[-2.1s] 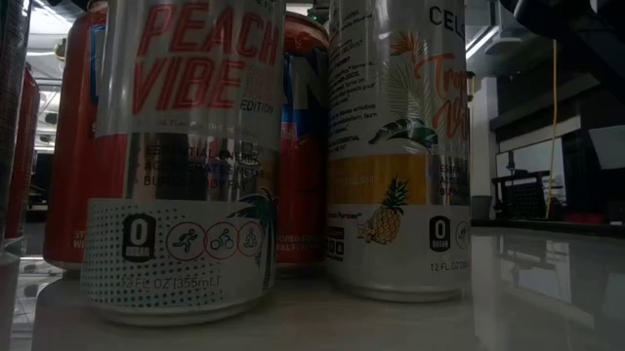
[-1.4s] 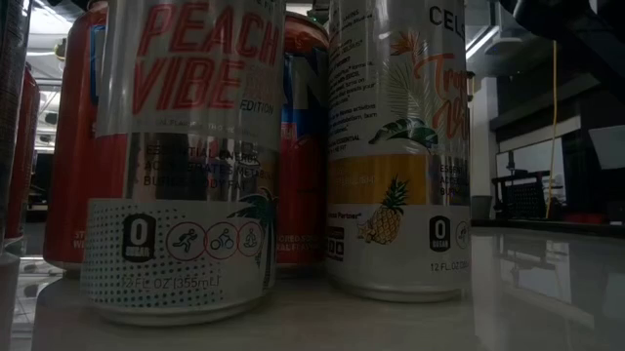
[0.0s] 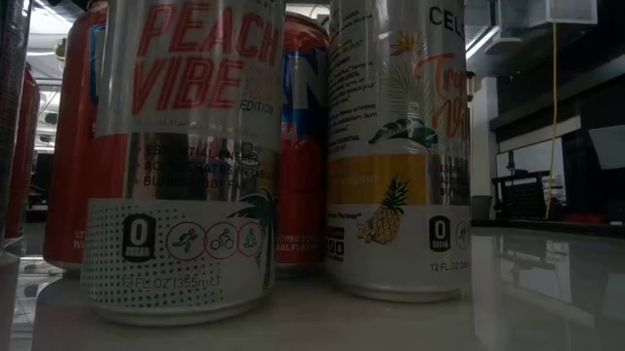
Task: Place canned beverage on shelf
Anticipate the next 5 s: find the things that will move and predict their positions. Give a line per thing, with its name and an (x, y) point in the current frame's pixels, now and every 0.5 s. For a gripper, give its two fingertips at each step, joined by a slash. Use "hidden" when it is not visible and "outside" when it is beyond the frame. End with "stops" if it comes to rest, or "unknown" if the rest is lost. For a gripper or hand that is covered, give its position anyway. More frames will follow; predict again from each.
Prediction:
white Celsius Tropical Vibe can: (398, 135) (398, 135) (398, 135) (398, 135) (400, 135) (405, 135) (409, 135) (411, 135) (406, 108) (420, 66) (440, 32)

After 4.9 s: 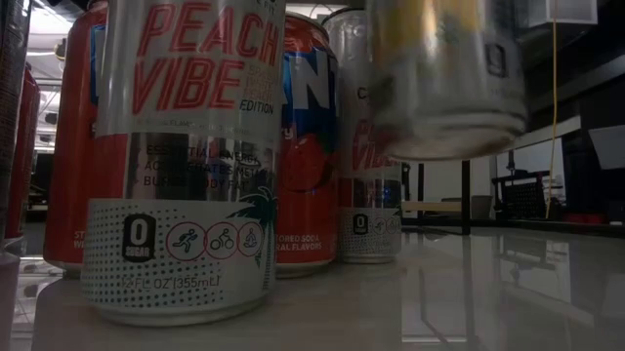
white Celsius Tropical Vibe can: (442, 34) (430, 23) (418, 12) (418, 6) (401, 15) (370, 43) (353, 76) (348, 104) (345, 127) (345, 141) (344, 145)
white Celsius Peach Vibe can: (359, 137) (361, 140) (363, 143) (361, 181) (356, 209) stops
black robot gripper: outside outside outside outside outside (372, 12)/(349, 20) (364, 33)/(343, 39) (355, 63)/(335, 67) (349, 88)/(330, 90) (348, 107)/(328, 106) (348, 111)/(327, 109)

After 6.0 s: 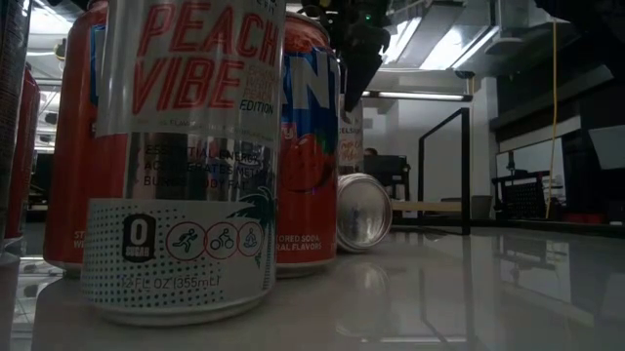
black robot gripper: (348, 112)/(327, 110) (348, 112)/(327, 110) (348, 112)/(327, 110) (348, 112)/(327, 110) (349, 114)/(320, 110) (352, 117)/(308, 109) (360, 95)/(314, 84) (369, 73)/(321, 59) (378, 52)/(327, 34) (424, 36)/(374, 6) (425, 75)/(380, 39)

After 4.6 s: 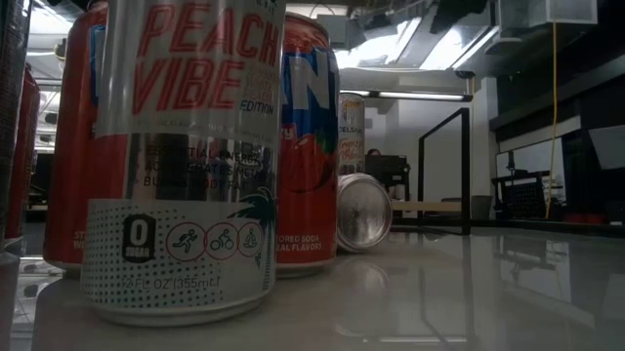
white Celsius Peach Vibe can: (352, 212) (352, 212) (352, 212) (352, 212) (353, 212) (360, 212) (368, 213) (368, 194) (368, 175) (359, 146) (336, 103)
black robot gripper: (433, 33)/(384, 0) (423, 85)/(379, 48) (414, 137)/(374, 97) (388, 169)/(346, 127) (378, 193)/(336, 165) (386, 206)/(342, 196) (396, 216)/(352, 224) (398, 203)/(358, 212) (399, 189)/(365, 200) (390, 165)/(360, 173) (363, 124)/(336, 123)

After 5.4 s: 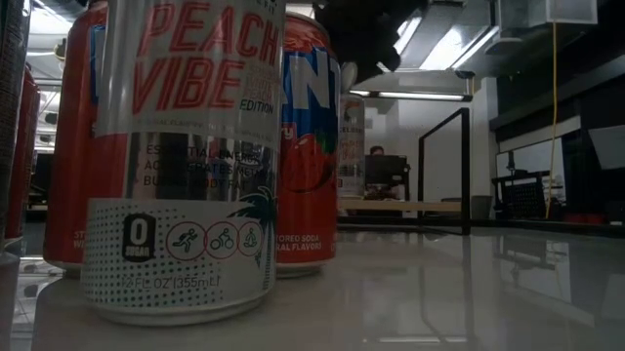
black robot gripper: (342, 92)/(317, 83) (326, 83)/(304, 72) (311, 75)/(291, 61) (310, 78)/(290, 62) (312, 82)/(292, 67) (314, 86)/(293, 70) (311, 84)/(289, 68) (301, 75)/(279, 61) (292, 69)/(271, 55) (287, 66)/(266, 52) (285, 64)/(264, 51)

